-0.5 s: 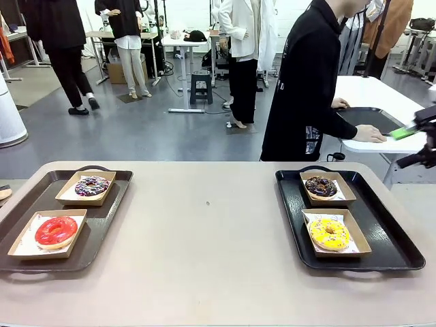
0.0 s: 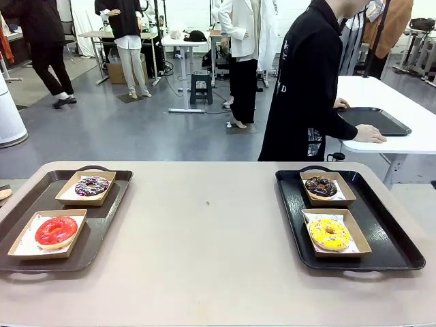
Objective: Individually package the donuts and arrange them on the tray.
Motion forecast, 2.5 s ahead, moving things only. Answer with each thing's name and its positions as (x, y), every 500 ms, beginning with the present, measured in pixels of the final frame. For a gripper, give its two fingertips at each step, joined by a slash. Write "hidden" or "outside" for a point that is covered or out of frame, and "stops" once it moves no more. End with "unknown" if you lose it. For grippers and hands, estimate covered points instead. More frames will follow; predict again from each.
robot's right gripper: (433, 185)/outside (424, 198)/(430, 170) stops

